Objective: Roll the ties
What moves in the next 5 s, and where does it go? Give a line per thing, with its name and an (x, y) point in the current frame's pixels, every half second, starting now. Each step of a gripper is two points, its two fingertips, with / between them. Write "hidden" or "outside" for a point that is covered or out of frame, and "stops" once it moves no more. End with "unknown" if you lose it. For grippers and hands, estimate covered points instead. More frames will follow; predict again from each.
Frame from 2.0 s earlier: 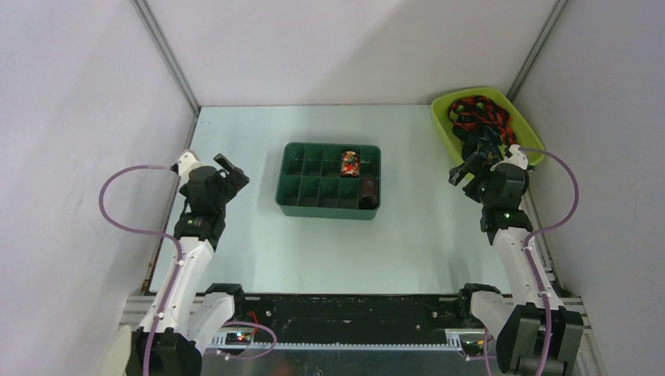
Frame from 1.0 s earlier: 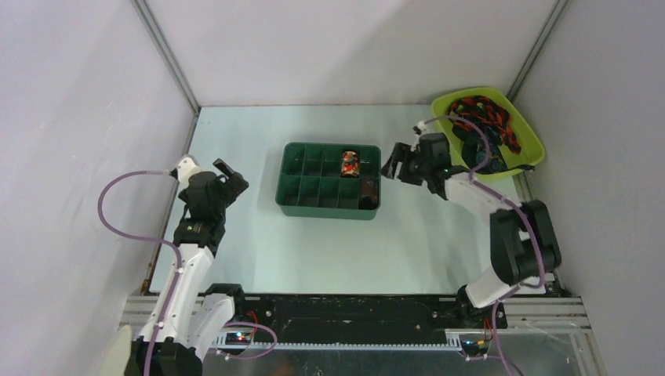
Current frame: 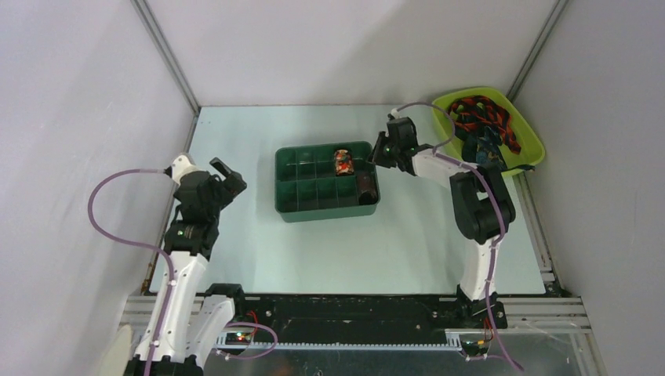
green compartment tray: (326, 181) (301, 158) (287, 140) stops
rolled orange patterned tie: (343, 162) (319, 139) (307, 122) stops
rolled dark brown tie: (366, 188) (338, 166) (323, 146) stops
robot's left gripper: (214, 194)/(237, 175) (210, 196)/(234, 177) (209, 197)/(234, 178) (211, 197)/(235, 178) (216, 198)/(240, 180) (221, 194)/(244, 177) (223, 193)/(247, 176) stops
robot's right gripper: (368, 160)/(370, 160) (344, 137)/(346, 137) (332, 122)/(334, 123) (331, 107)/(350, 111) (451, 97)/(474, 104) (437, 141)/(459, 144) (446, 145)/(463, 145) (446, 151)/(460, 150) (447, 151)/(456, 150) (438, 146)/(458, 145) (478, 109)/(498, 117)

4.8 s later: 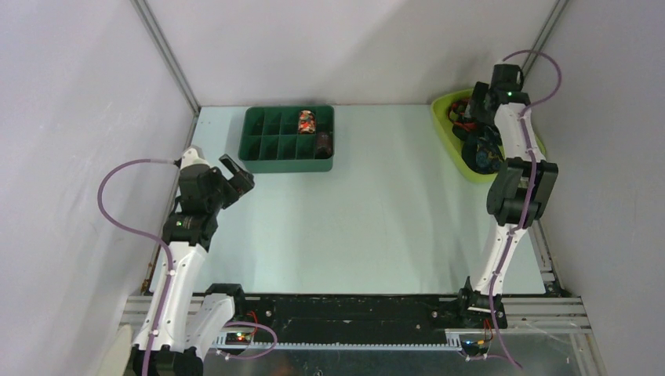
robot's right gripper: (470, 117)/(490, 122) (470, 120)/(489, 131) (472, 116)/(480, 134) (473, 108)/(476, 126) (475, 104)/(477, 122) (483, 93)/(484, 106) (476, 109)/(478, 121) (479, 106)/(482, 119) (476, 108)/(479, 122) (470, 113)/(474, 127) (470, 120)/(473, 134)

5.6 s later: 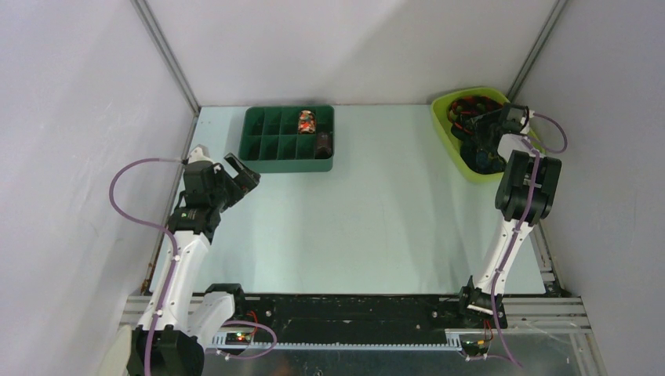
red and black striped tie: (477, 113) (477, 113) (477, 113) (477, 113) (477, 113) (477, 113) (476, 112) (468, 106) (436, 151) (418, 192) (425, 195)
robot's left gripper: (236, 192)/(257, 175) (236, 192)/(258, 175) (236, 192)/(258, 175) (237, 192)/(258, 175) (237, 192)/(258, 175) (238, 193)/(259, 175) (238, 193)/(259, 175) (243, 186)/(261, 172) (246, 185)/(264, 172) (249, 189)/(268, 174) (279, 191)/(300, 182)
robot's right gripper: (470, 122)/(473, 136) (471, 117)/(474, 131) (469, 119)/(472, 132) (470, 123)/(473, 136) (470, 119)/(473, 132) (469, 127)/(470, 132) (473, 118)/(473, 118) (473, 52)/(473, 52) (429, 80)/(429, 80) (397, 156)/(421, 162) (431, 161)/(457, 171)

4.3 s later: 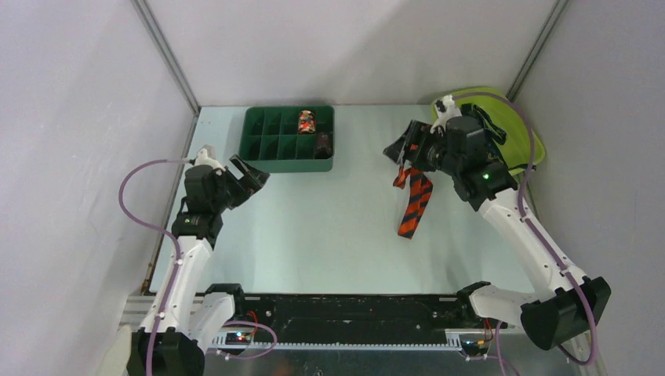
red and black striped tie: (415, 191) (425, 195) (425, 195) (425, 195) (421, 187) (417, 174) (414, 156) (411, 141) (408, 144) (408, 146) (413, 144)
robot's left gripper: (248, 189)/(267, 174) (261, 187)/(280, 175) (297, 198)/(318, 191) (297, 196)/(317, 190) (297, 196)/(317, 190) (293, 190)/(315, 185) (290, 186)/(312, 181) (309, 209)/(326, 203) (331, 195)/(354, 204) (368, 180)/(393, 194) (393, 183)/(417, 200)
robot's right gripper: (387, 150)/(406, 154) (429, 154)/(456, 164) (421, 163)/(445, 176) (418, 155)/(433, 170) (422, 151)/(422, 151) (415, 89)/(415, 89) (420, 64)/(420, 64) (425, 70)/(425, 70) (431, 66)/(431, 66) (429, 70)/(429, 70) (429, 73)/(429, 73)

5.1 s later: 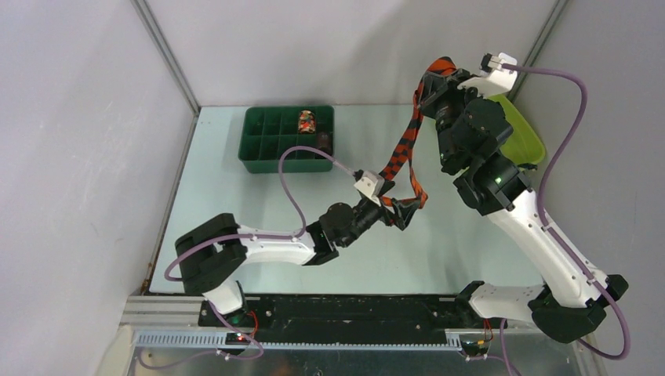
red and black striped tie: (415, 142) (412, 141) (415, 148) (422, 168) (417, 165) (411, 140) (406, 123) (407, 122) (408, 120) (419, 133) (429, 151)
robot's left gripper: (396, 183)/(420, 200) (402, 175)/(429, 188) (396, 180)/(405, 183) (352, 151)/(365, 155) (313, 173)/(344, 179) (338, 203)/(366, 216) (351, 204)/(381, 215) (360, 205)/(391, 216) (353, 194)/(384, 199) (337, 184)/(367, 184) (309, 184)/(338, 181)
robot's right gripper: (428, 73)/(428, 73) (427, 80)/(427, 80) (434, 86)/(434, 86) (451, 91)/(451, 91) (446, 92)/(446, 92) (427, 69)/(427, 69) (416, 63)/(416, 63) (413, 64)/(413, 64) (418, 66)/(418, 66) (428, 75)/(428, 75) (463, 96)/(463, 96)

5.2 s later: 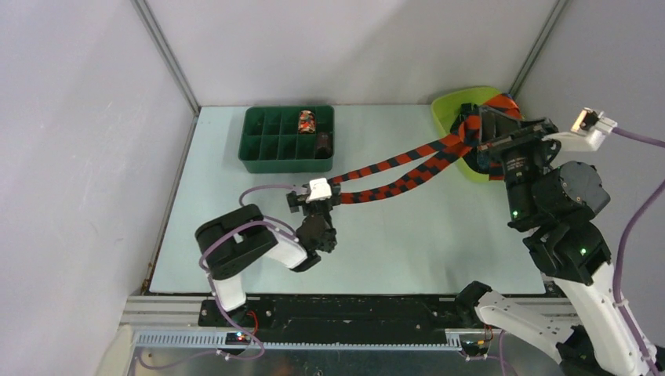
red and black striped tie: (432, 158) (381, 190) (351, 221) (340, 227) (350, 215) (352, 209) (352, 199) (363, 200) (383, 218) stops
robot's left gripper: (296, 184)/(325, 178) (255, 186)/(283, 174) (247, 185)/(266, 176) (241, 185)/(266, 174) (230, 186)/(256, 170) (227, 183)/(248, 167) (243, 177)/(259, 166) (256, 165)/(263, 159) (254, 156)/(255, 155) (276, 183)/(288, 172) (298, 195)/(314, 183)
robot's right gripper: (481, 106)/(481, 106) (471, 153)/(471, 153) (431, 209)/(431, 209) (408, 228)/(408, 228) (429, 210)/(429, 210) (432, 213)/(432, 213) (440, 207)/(440, 207) (450, 202)/(450, 202) (453, 200)/(453, 200) (450, 205)/(450, 205) (448, 205)/(448, 205)

